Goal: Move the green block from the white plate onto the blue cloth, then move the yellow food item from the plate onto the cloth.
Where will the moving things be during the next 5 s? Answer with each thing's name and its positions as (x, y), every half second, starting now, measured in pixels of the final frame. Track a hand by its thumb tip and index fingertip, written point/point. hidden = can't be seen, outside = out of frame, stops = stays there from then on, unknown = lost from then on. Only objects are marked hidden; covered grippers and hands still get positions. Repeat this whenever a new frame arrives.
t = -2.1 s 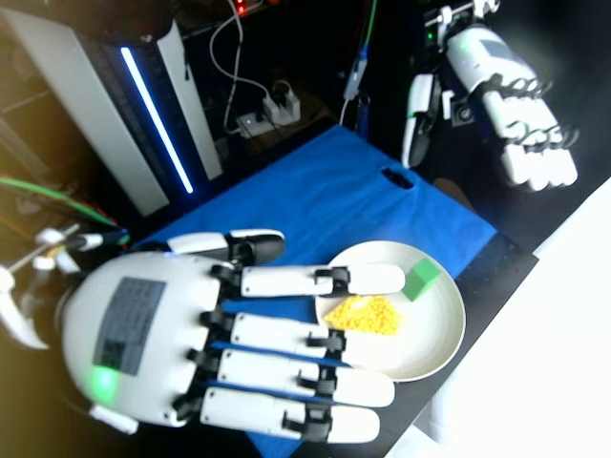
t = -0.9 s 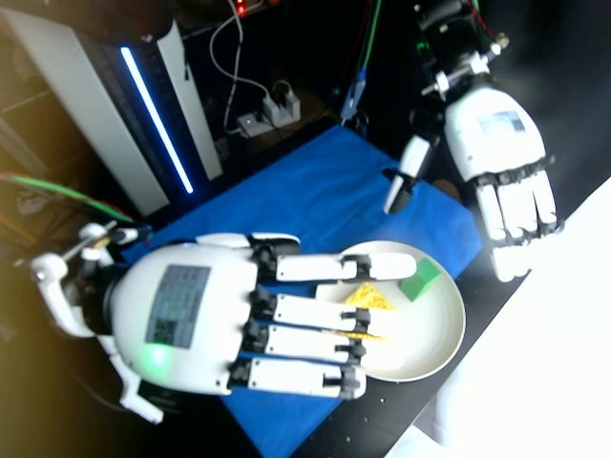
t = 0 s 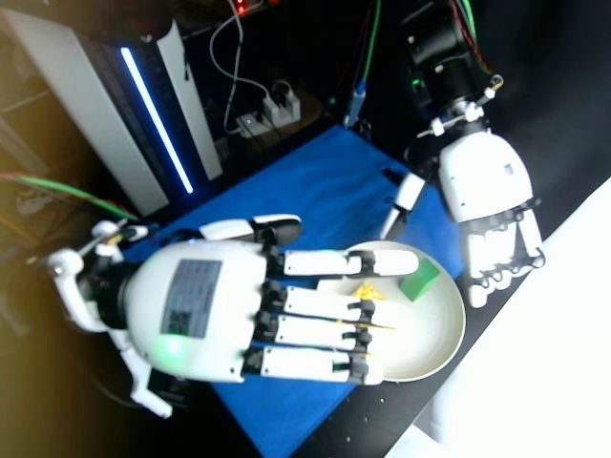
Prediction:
green block: (420, 279) (420, 279) (420, 279) (419, 278) (415, 275) (412, 271) (404, 257) (386, 229) (368, 202) (355, 190) (347, 194)
yellow food packet: (365, 315) (365, 318) (365, 322) (366, 330) (369, 336) (377, 345) (384, 353) stops
left robot hand: (298, 227)/(415, 262) (304, 223)/(418, 256) (303, 219)/(418, 256) (304, 217)/(420, 252) (307, 216)/(420, 251) (306, 213)/(421, 251) (306, 211)/(420, 253) (306, 214)/(419, 256) (306, 217)/(418, 259) (307, 219)/(417, 261) (305, 221)/(415, 265)
right robot hand: (384, 239)/(477, 304) (385, 243)/(477, 307) (380, 245)/(464, 310) (385, 247)/(449, 309) (394, 249)/(435, 299) (401, 251)/(427, 290) (399, 241)/(416, 272) (383, 212)/(394, 243) (366, 183)/(372, 213) (353, 174)/(355, 201) (344, 179)/(345, 205)

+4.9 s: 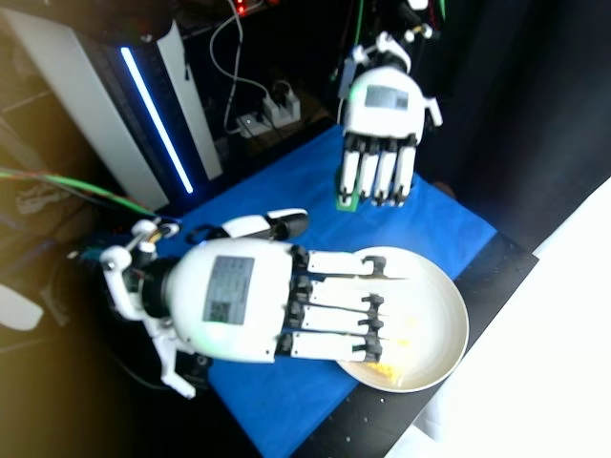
left robot hand: (305, 220)/(415, 265) (304, 221)/(416, 266) (305, 220)/(417, 265) (303, 223)/(416, 267) (302, 225)/(414, 270) (311, 240)/(427, 285) (336, 273)/(460, 320) (357, 279)/(483, 316) (357, 277)/(478, 314) (354, 284)/(467, 324) (353, 294)/(453, 336)
right robot hand: (344, 177)/(345, 203) (344, 183)/(347, 212) (339, 187)/(345, 218) (330, 169)/(354, 206) (322, 150)/(363, 195) (327, 142)/(391, 190) (352, 148)/(447, 196) (367, 151)/(477, 194) (367, 147)/(483, 186) (366, 146)/(484, 184) (364, 148)/(479, 186)

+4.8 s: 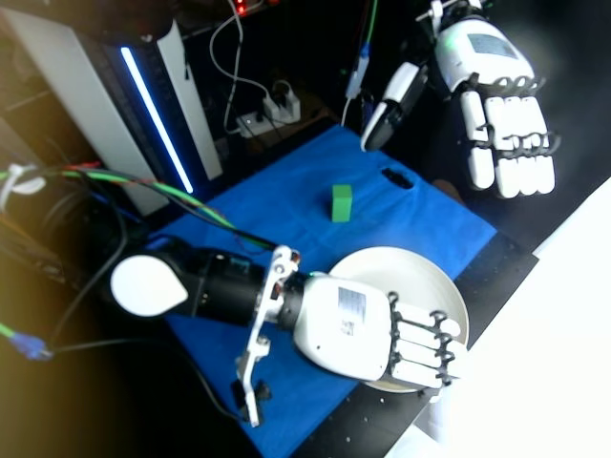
yellow food packet: hidden hidden (382, 343) hidden hidden (290, 261) (277, 255) (271, 255) (273, 260) stops
left robot hand: (353, 291)/(457, 330) (352, 300)/(446, 345) (357, 312)/(414, 337) (355, 313)/(401, 334) (323, 274)/(368, 279) (273, 240)/(313, 235) (262, 245)/(299, 230) (260, 240)/(305, 212) (260, 223)/(331, 190) (236, 157)/(315, 142) (221, 103)/(300, 100)
right robot hand: (366, 148)/(482, 186) (362, 147)/(475, 186) (361, 146)/(473, 186) (361, 148)/(469, 188) (363, 153)/(472, 198) (361, 158)/(469, 209) (360, 156)/(468, 205) (360, 155)/(465, 204) (358, 146)/(461, 191) (362, 99)/(495, 116) (367, 65)/(524, 60)

